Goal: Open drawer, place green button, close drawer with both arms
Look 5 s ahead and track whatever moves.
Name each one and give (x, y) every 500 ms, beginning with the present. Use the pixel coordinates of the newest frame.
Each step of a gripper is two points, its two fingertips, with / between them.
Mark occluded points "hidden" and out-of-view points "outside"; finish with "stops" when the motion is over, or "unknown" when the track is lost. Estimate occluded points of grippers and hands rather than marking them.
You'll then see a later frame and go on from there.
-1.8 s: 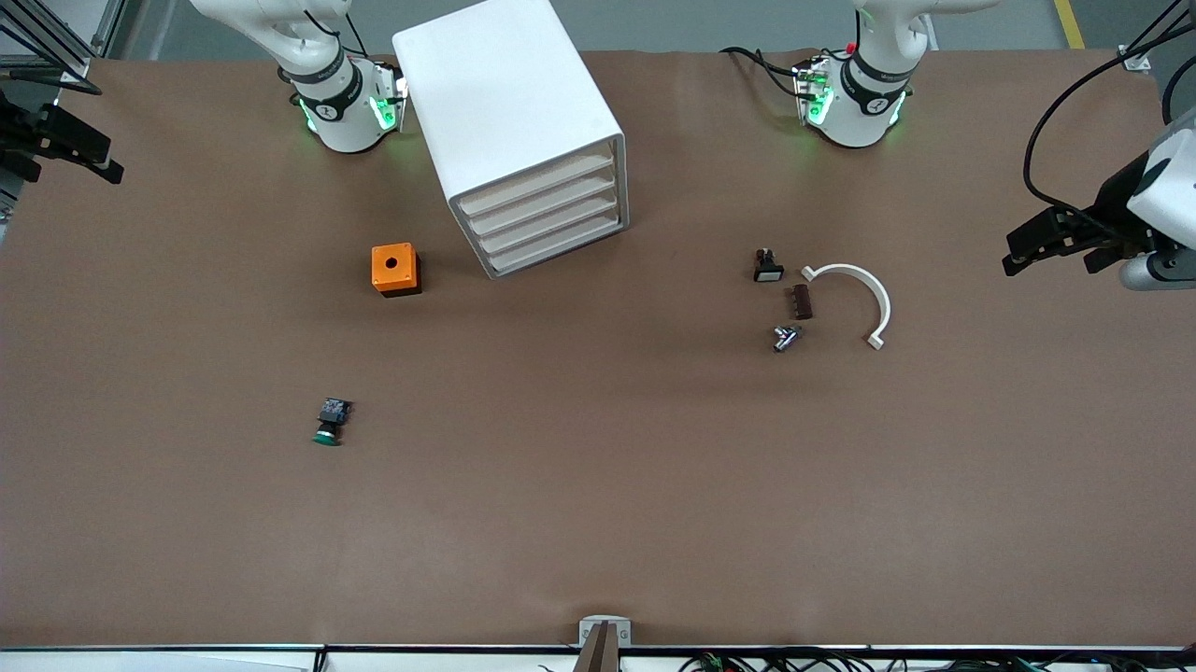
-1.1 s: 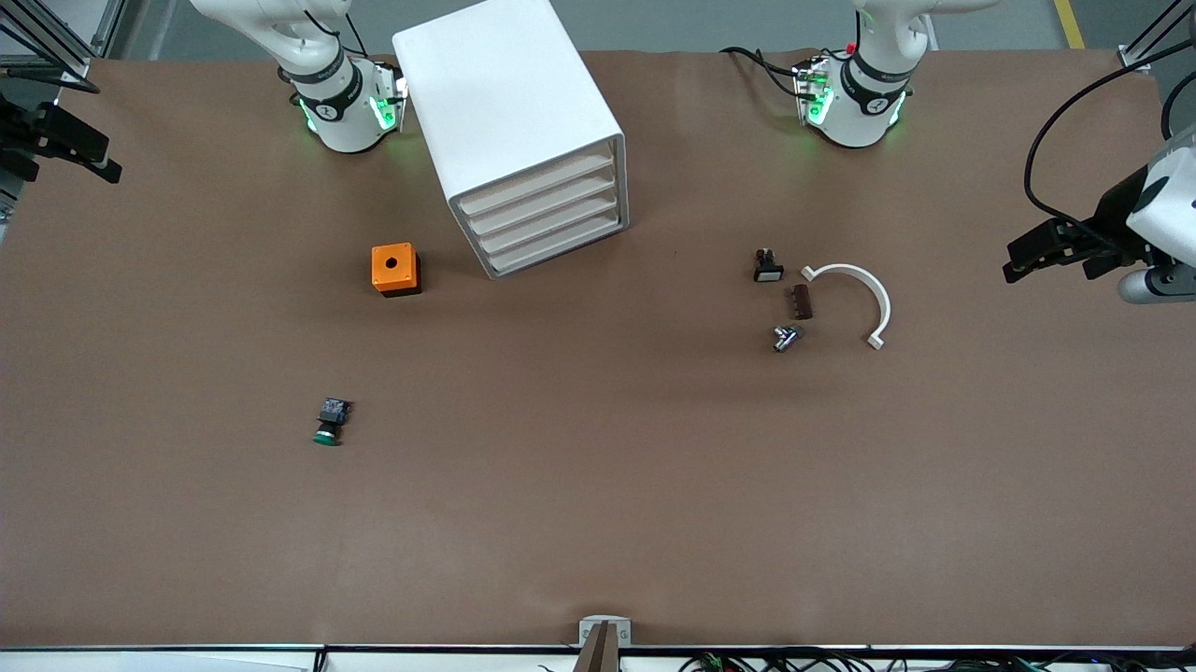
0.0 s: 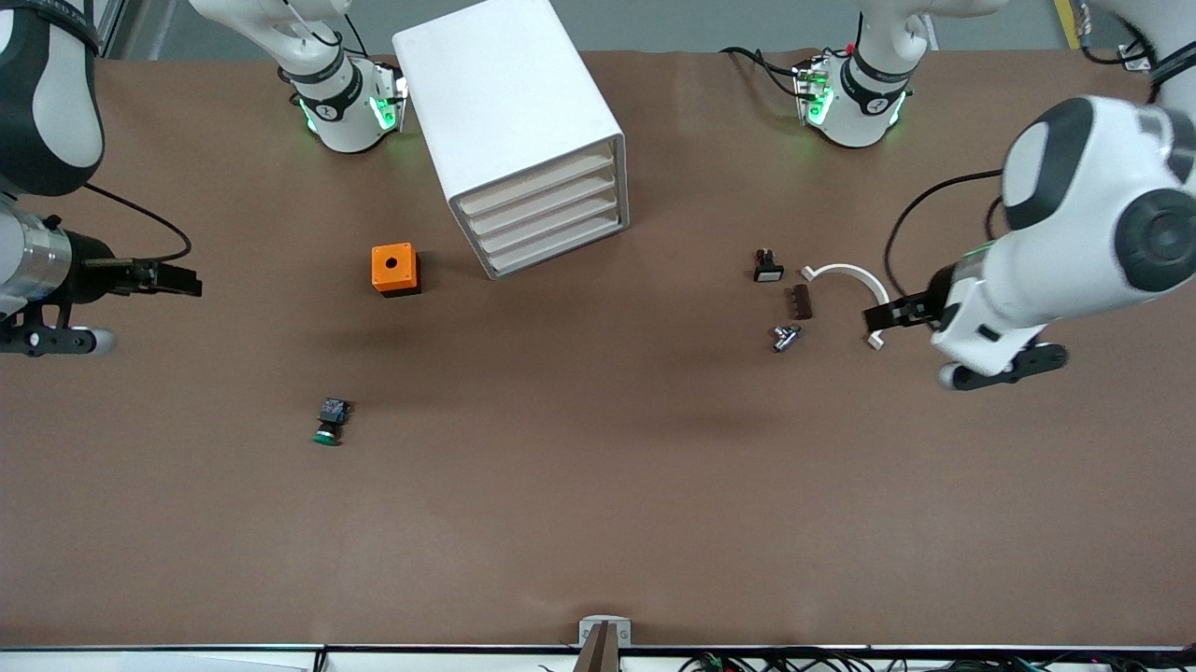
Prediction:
green push button: (331, 422) (331, 422) (331, 422) (331, 422) (331, 422) (331, 422) (331, 422) (329, 423) (326, 415) (320, 394) (356, 374)
robot's left gripper: (871, 322)/(933, 306) (746, 327)/(792, 290) (685, 330)/(705, 278) (634, 287)/(641, 241) (615, 276)/(615, 238) (586, 246)/(586, 219) (576, 227)/(576, 204) (571, 202)/(571, 188) (572, 194)/(572, 187) (578, 208)/(578, 204) (591, 235)/(591, 231)
robot's right gripper: (132, 288)/(198, 289) (196, 356)/(252, 361) (246, 389)/(297, 396) (282, 406)/(330, 412) (301, 403)/(346, 412) (310, 403)/(351, 413) (323, 406)/(345, 412) (328, 408)/(346, 415) (318, 400)/(337, 409) (312, 372)/(332, 383) (358, 352)/(377, 365)

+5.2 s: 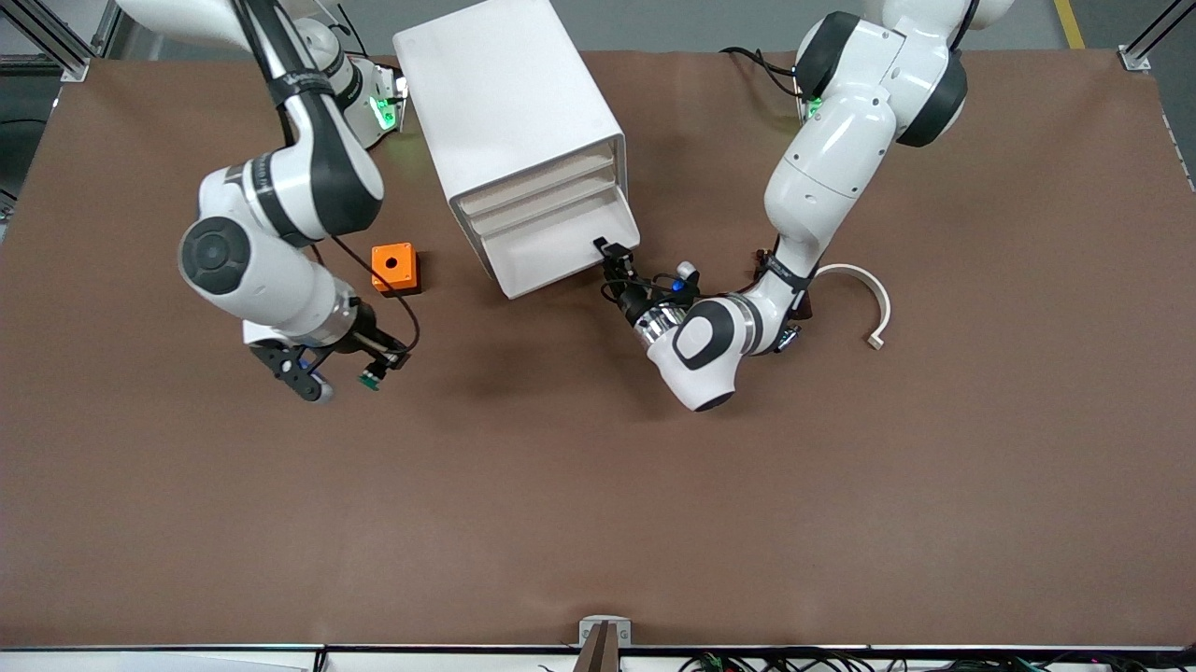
green push button: (379, 366) (461, 335) (511, 302) (548, 274) (565, 261) stops
white drawer: (540, 213) (553, 241) stops
robot's left gripper: (596, 243)/(595, 239) (614, 268)/(614, 264) (614, 280)/(614, 273) (620, 305)/(620, 278) (632, 342)/(646, 301) (636, 343)/(669, 296) (650, 353)/(691, 315) (644, 369)/(688, 335) (622, 364)/(668, 334) (607, 356)/(650, 330) (579, 331)/(624, 309)
robot's right gripper: (386, 342)/(405, 357) (466, 315)/(482, 331) (531, 279)/(546, 294) (550, 257)/(566, 271) (563, 253)/(578, 267) (568, 241)/(583, 255) (563, 234)/(591, 260) (526, 248)/(567, 282) (354, 285)/(407, 316) (212, 271)/(272, 294) (109, 263)/(175, 271)

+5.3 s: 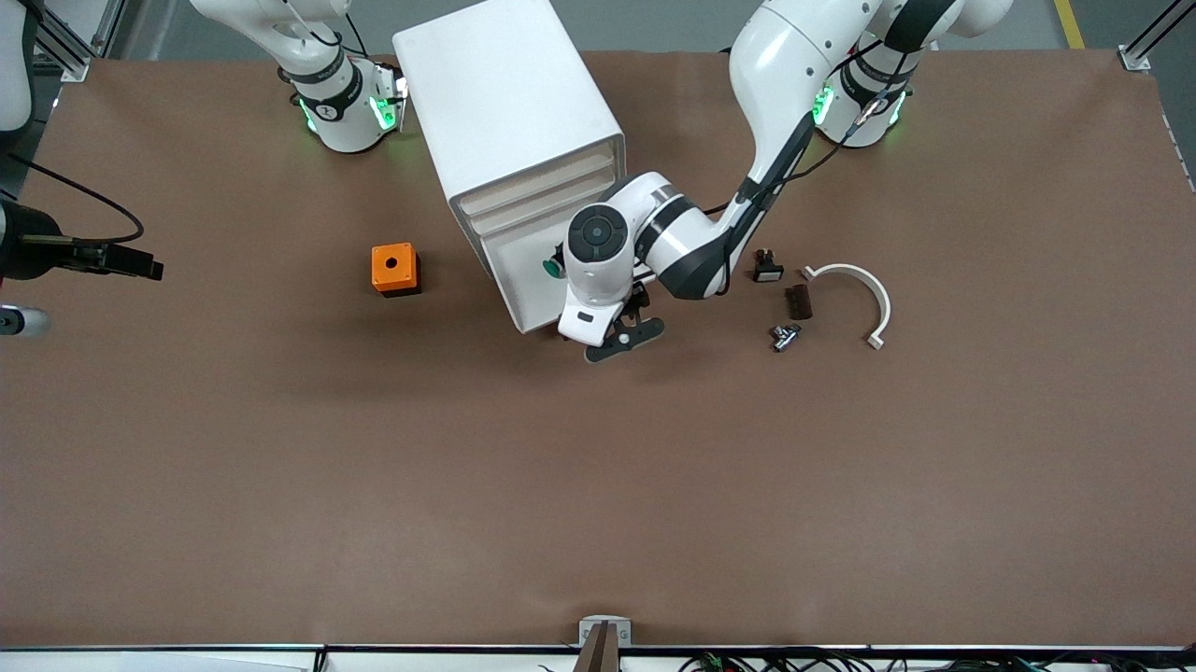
white drawer: (555, 246) (555, 246) (549, 234) (537, 208) (530, 193) stops
robot's left gripper: (580, 334)/(625, 315) (579, 337)/(625, 321) (557, 313)/(604, 300) (540, 288)/(586, 277) (528, 266)/(574, 254) (525, 248)/(568, 230) (526, 251)/(568, 230) (543, 284)/(588, 261) (648, 276)/(708, 260) (788, 257)/(857, 252) (940, 219)/(1013, 224)
robot's right gripper: (90, 265)/(158, 272) (66, 266)/(139, 273) (30, 255)/(109, 263) (31, 237)/(107, 243) (29, 216)/(104, 221) (33, 200)/(106, 205) (46, 185)/(118, 189) stops

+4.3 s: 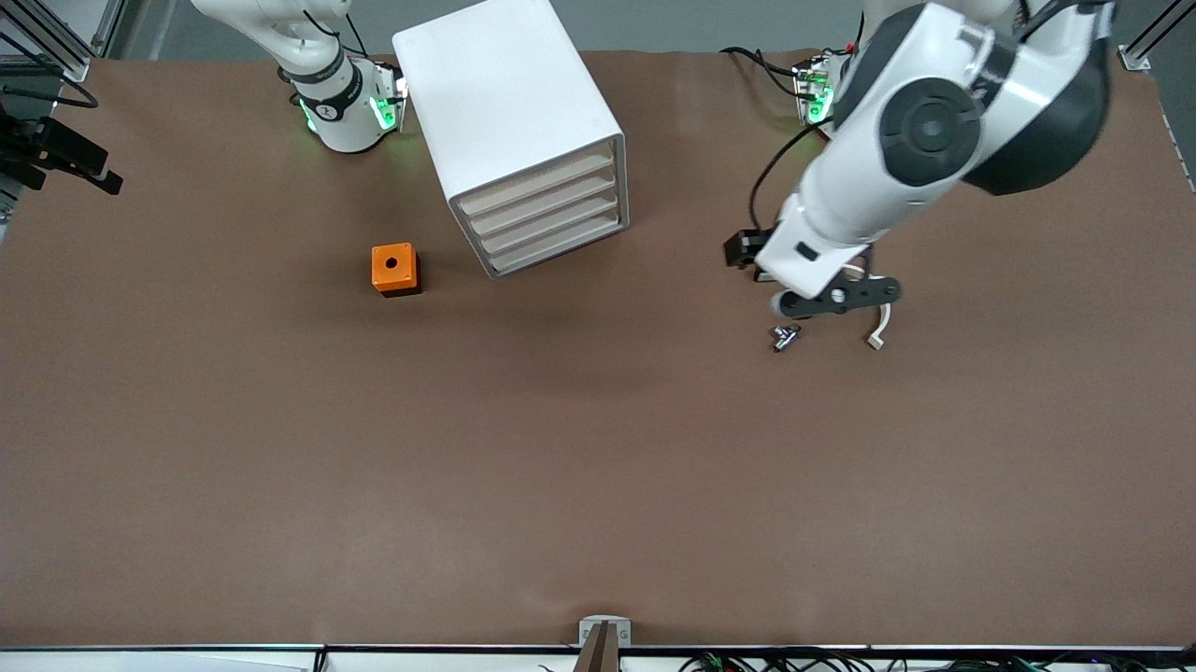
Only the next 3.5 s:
robot's left gripper: (740, 262)/(807, 253) (911, 233)/(984, 237) (975, 213)/(1048, 220) (989, 268)/(1065, 273) (1007, 278)/(1086, 282) (1024, 262)/(1103, 261) stops

